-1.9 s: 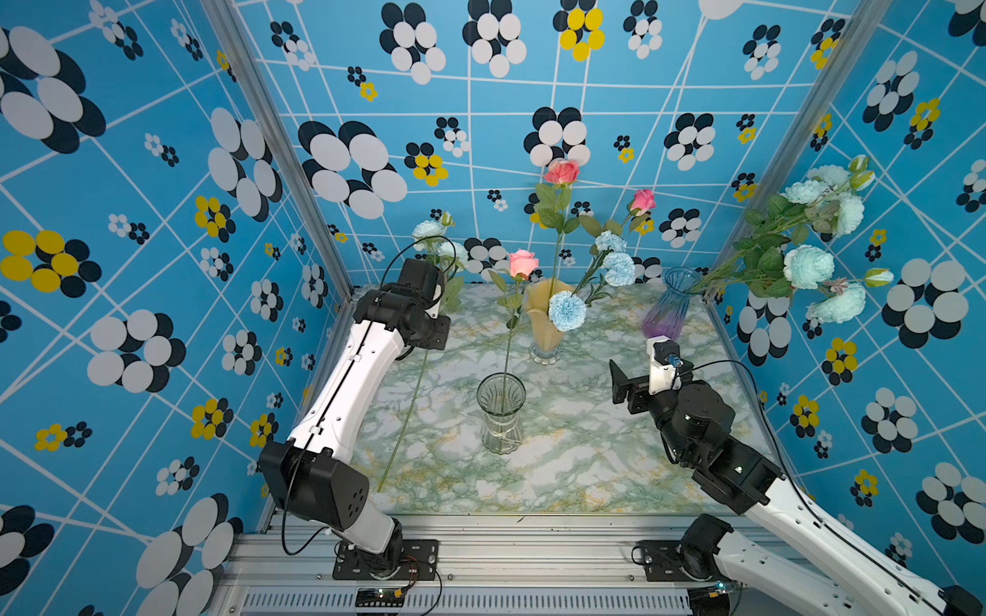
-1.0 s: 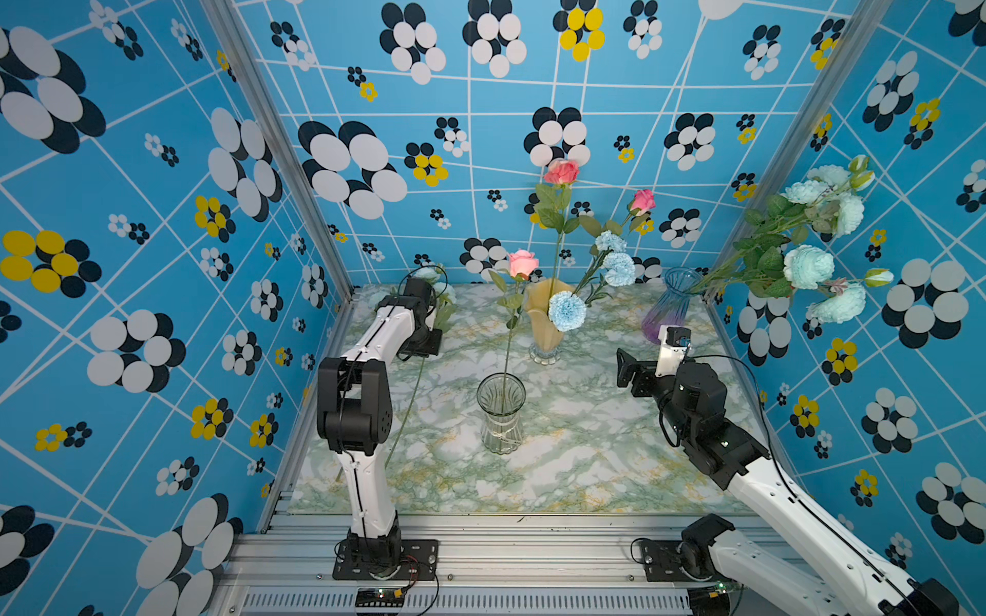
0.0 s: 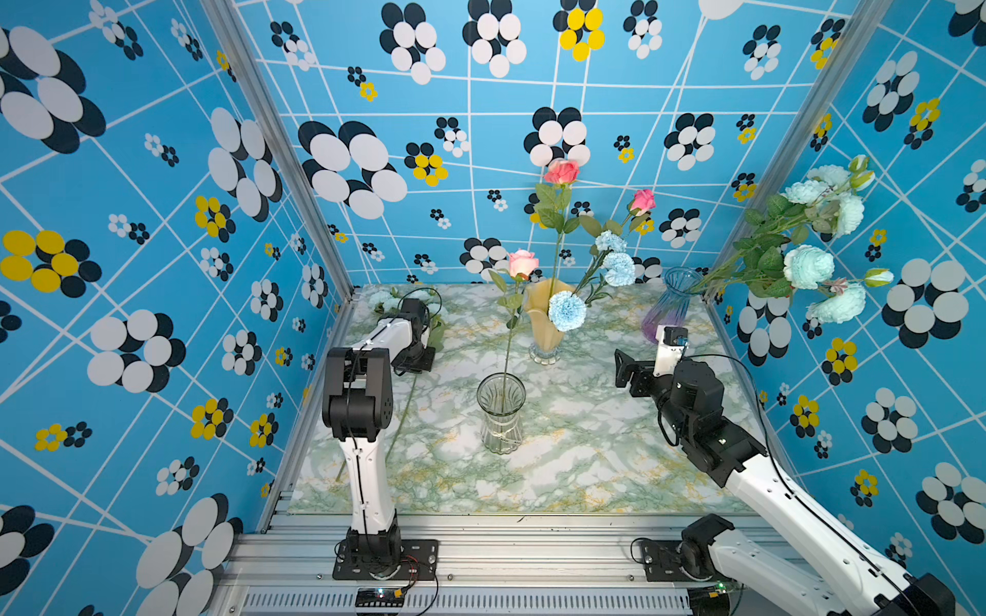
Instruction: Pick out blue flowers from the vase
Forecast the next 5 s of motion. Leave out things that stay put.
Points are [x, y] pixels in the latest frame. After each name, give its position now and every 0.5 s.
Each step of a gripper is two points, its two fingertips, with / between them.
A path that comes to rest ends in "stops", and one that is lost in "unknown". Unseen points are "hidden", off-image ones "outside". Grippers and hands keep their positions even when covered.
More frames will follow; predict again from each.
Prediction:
clear glass vase: [501, 413] [501, 413] [501, 413] [501, 413] [501, 413] [501, 413] [504, 413] [493, 400] [479, 376] [471, 348] [456, 322]
light pink rose: [512, 326] [512, 326] [512, 326] [512, 326] [512, 326] [512, 326] [512, 328] [513, 319] [497, 297] [483, 268] [465, 246]
robot's left gripper: [417, 371]/[420, 371] [407, 369]/[418, 371] [401, 323]/[432, 324] [448, 355]/[486, 362] [459, 387]/[495, 396] [476, 385]/[498, 390] [486, 394]/[492, 396] [477, 384]/[482, 384] [464, 359]/[468, 359] [454, 329]/[457, 328] [442, 305]/[446, 304]

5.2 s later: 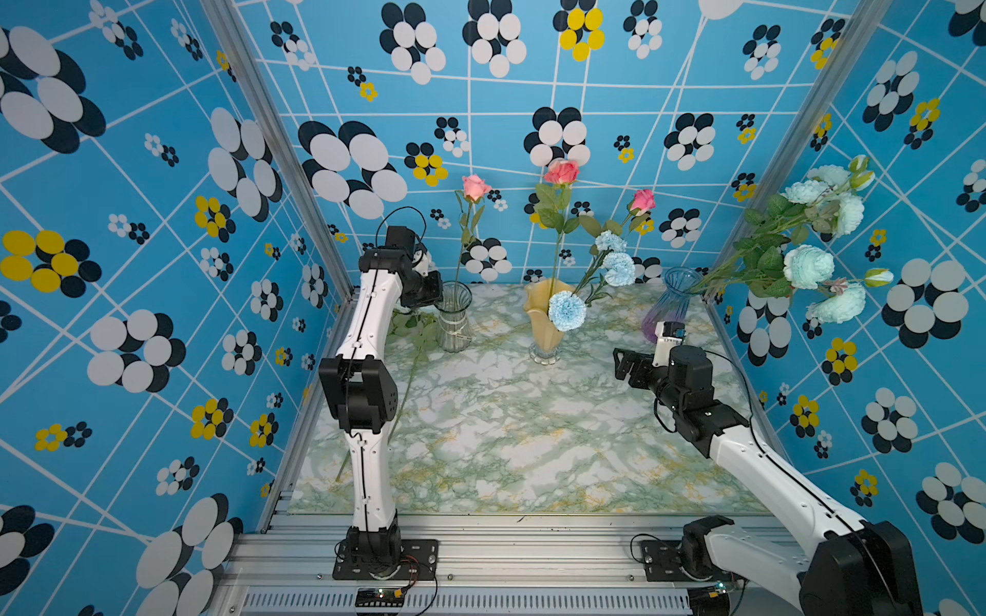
light pink rose: [464, 242] [450, 239] [435, 242] [427, 243] stops
yellow fluted vase: [547, 320] [547, 320] [547, 320] [547, 320] [547, 320] [547, 320] [547, 320] [547, 320] [548, 322] [532, 346] [519, 379]
coral red rose: [558, 236] [558, 236] [558, 236] [558, 236] [558, 236] [558, 236] [558, 236] [556, 236] [564, 238] [543, 261] [528, 290]
bright pink rose: [606, 251] [606, 251] [606, 251] [606, 251] [606, 251] [606, 251] [606, 251] [606, 251] [612, 258] [596, 282] [584, 314]
blue carnation: [562, 316] [562, 316] [562, 316] [562, 316] [562, 316] [562, 316] [562, 316] [564, 316] [550, 322] [536, 356] [521, 403]
blue carnation: [596, 291] [596, 291] [596, 291] [596, 291] [596, 291] [596, 291] [596, 291] [596, 291] [591, 298] [579, 328] [570, 370]
small blue carnation: [592, 271] [592, 271] [592, 271] [592, 271] [592, 271] [592, 271] [592, 271] [592, 271] [596, 281] [586, 306] [579, 339]
robot's left gripper: [439, 300]/[442, 299] [431, 299]/[439, 297] [418, 305]/[438, 300] [400, 300]/[431, 293] [462, 313]/[498, 318] [511, 278]/[540, 282] [511, 300]/[533, 302] [526, 300]/[536, 300] [530, 302]/[535, 303] [511, 330]/[515, 330] [490, 377]/[495, 378]

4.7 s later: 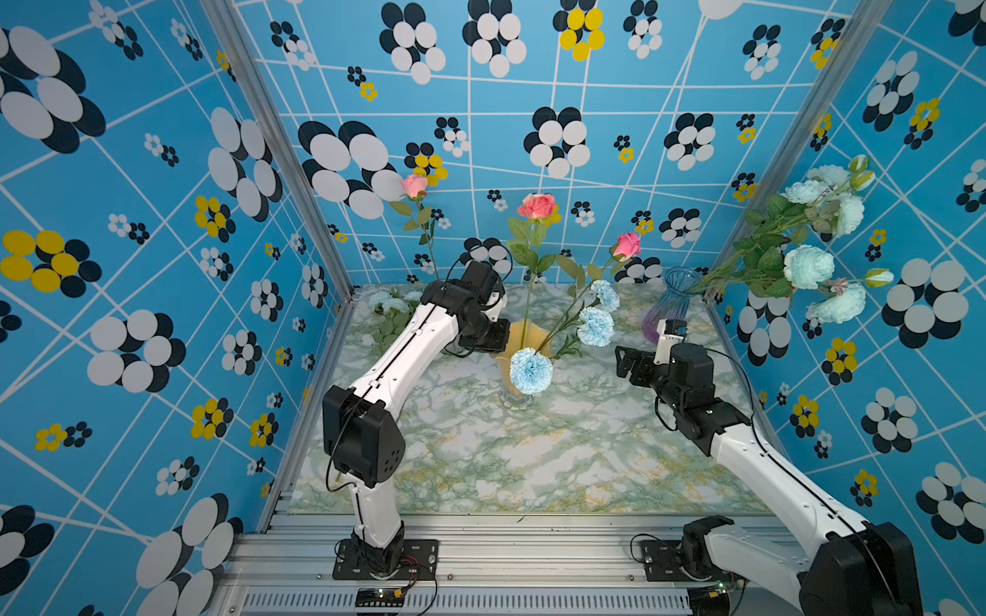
yellow fluted vase: [524, 359] [516, 393] stops
coral red rose: [532, 273] [525, 302] [535, 305] stops
bright pink rose: [587, 293] [582, 328] stops
blue carnation: [530, 373] [515, 423] [496, 416] [502, 417] [513, 417] [516, 419] [516, 423] [516, 423] [521, 415] [520, 395] [517, 379]
blue carnation: [573, 342] [569, 388] stops
small blue carnation: [581, 317] [578, 354] stops
robot's left gripper: [501, 348]/[505, 349] [492, 384]/[496, 385] [462, 348]/[492, 354] [459, 408]/[485, 421] [497, 413]/[516, 429] [497, 402]/[505, 408] [491, 395]/[509, 408] [488, 406]/[505, 419] [499, 404]/[511, 413] [503, 397]/[513, 405] [512, 394]/[513, 395]

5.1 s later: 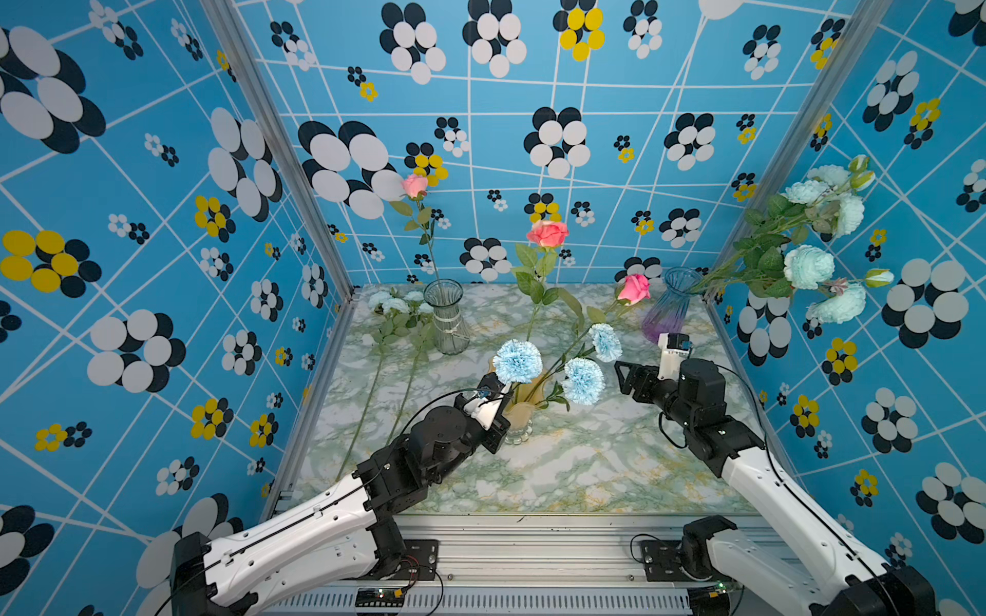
blue carnation: [516, 376] [512, 354] [508, 333] [512, 320] [551, 341] [601, 349] [621, 342] [635, 348] [641, 349] [658, 343] [647, 375]
robot's left gripper: [511, 392]/[512, 393] [505, 358]/[506, 359] [513, 329]/[514, 330] [504, 343]/[505, 344] [557, 375]/[558, 376] [597, 376]/[597, 377] [619, 368]/[620, 369] [633, 373]/[634, 374] [626, 360]/[637, 379] [533, 351]/[567, 387] [480, 347]/[522, 370]
robot's right gripper: [616, 364]/[645, 368] [616, 364]/[645, 368] [616, 363]/[644, 368] [615, 364]/[644, 368] [620, 364]/[649, 367] [638, 383]/[650, 372] [637, 393]/[640, 380] [626, 392]/[627, 385] [632, 384]/[632, 384] [655, 369]/[655, 369] [644, 392]/[645, 392]

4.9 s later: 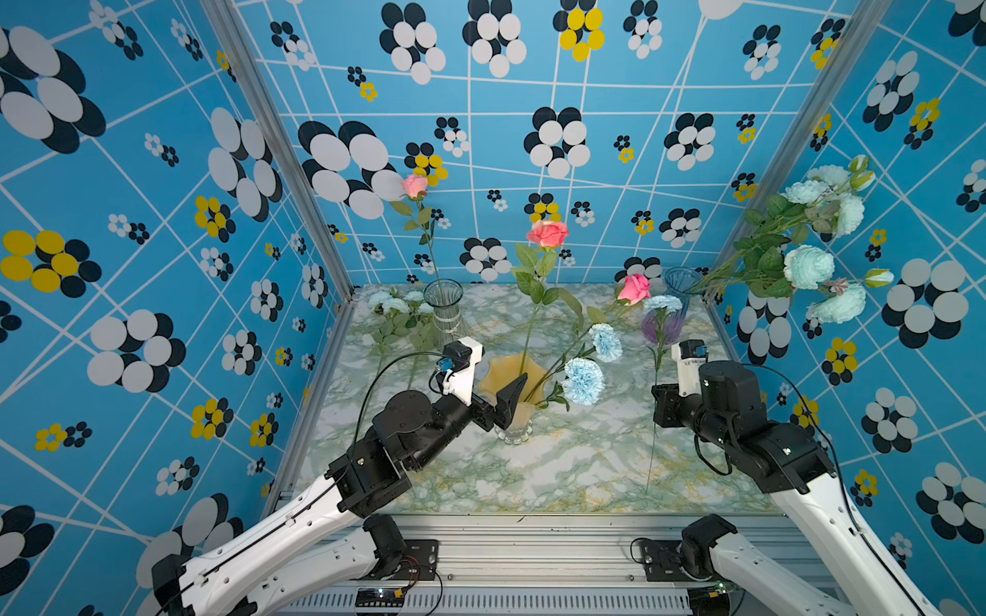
blue carnation: [656, 371] [610, 391] [569, 405] [556, 405] stops
robot's left gripper: [486, 350]/[526, 375] [476, 347]/[518, 368] [482, 348]/[521, 369] [477, 348]/[516, 366] [481, 350]/[518, 368] [505, 357]/[536, 381] [521, 381]/[539, 401] [530, 396]/[542, 411] [540, 395]/[548, 405] stops
robot's right gripper: [653, 389]/[654, 389] [603, 398]/[604, 398] [564, 403]/[565, 403] [554, 405]/[554, 405] [550, 407]/[555, 408] [567, 395]/[585, 397] [588, 391]/[604, 393] [605, 395]/[621, 396] stops

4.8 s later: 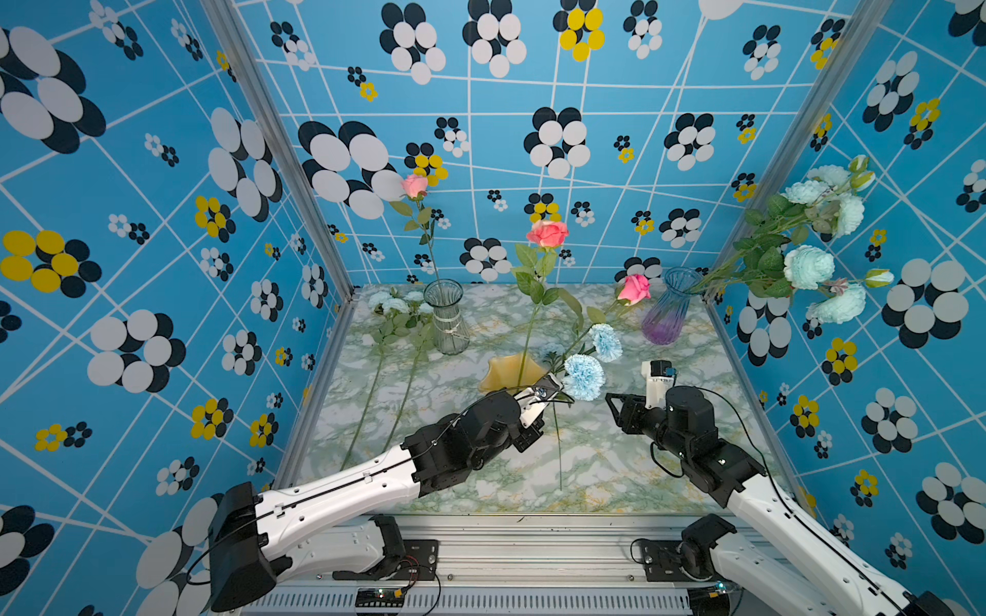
blue carnation: [562, 390] [557, 380] [555, 371] [555, 347] [560, 328] [582, 333] [584, 346] [581, 351] stops
robot's left gripper: [540, 394]/[545, 401] [541, 391]/[547, 397] [545, 391]/[546, 392] [551, 361]/[552, 362] [559, 340]/[560, 341] [582, 351]/[583, 353] [589, 382]/[590, 383] [582, 369]/[583, 369] stops
robot's right gripper: [607, 396]/[621, 397] [607, 396]/[621, 397] [608, 396]/[622, 397] [608, 395]/[622, 397] [603, 396]/[624, 398] [602, 395]/[627, 398] [601, 399]/[622, 398] [589, 403]/[599, 394] [578, 393]/[584, 385] [579, 384]/[581, 381] [574, 384]/[578, 379]

